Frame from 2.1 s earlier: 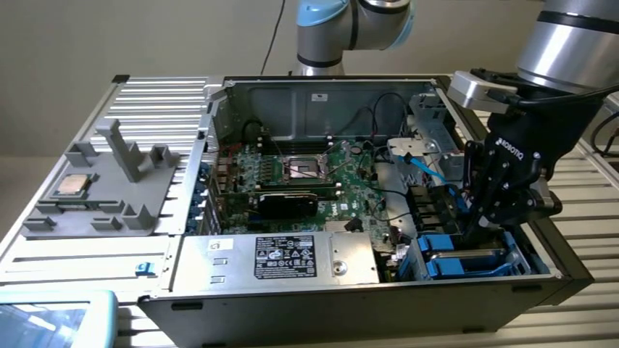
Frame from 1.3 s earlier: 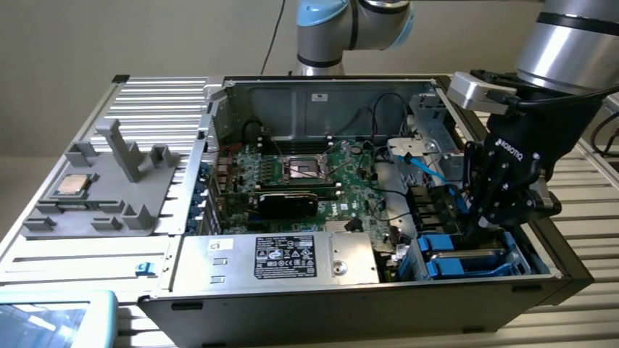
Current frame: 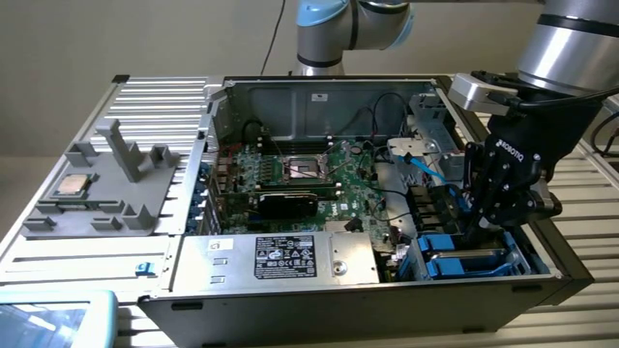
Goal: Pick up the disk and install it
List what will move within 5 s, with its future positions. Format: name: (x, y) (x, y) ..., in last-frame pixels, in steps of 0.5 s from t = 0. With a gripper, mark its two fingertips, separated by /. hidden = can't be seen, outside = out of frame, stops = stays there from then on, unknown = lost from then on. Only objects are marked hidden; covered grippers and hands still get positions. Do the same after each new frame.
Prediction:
gripper: (472, 232)/(475, 235) (473, 232)/(476, 236) (473, 232)/(475, 236) (472, 233)/(475, 236) (472, 233)/(475, 236) (473, 230)/(477, 236) (477, 224)/(483, 233) (488, 216)/(495, 225) (498, 205)/(506, 214) (495, 201)/(503, 209) (487, 201)/(495, 209)

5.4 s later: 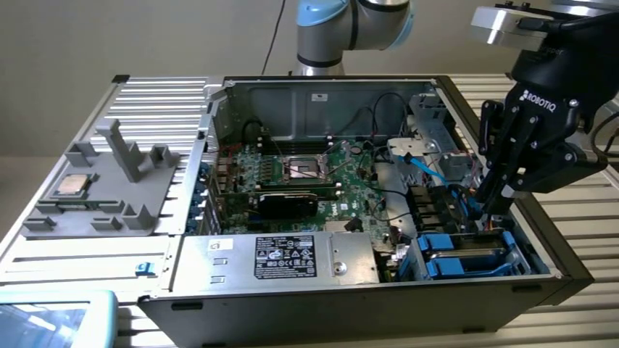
gripper: (487, 201)/(495, 209) (487, 201)/(495, 209) (487, 201)/(495, 209) (480, 201)/(488, 210) (477, 201)/(484, 210) (473, 200)/(480, 209) (472, 201)/(479, 210) (471, 203)/(478, 212) stops

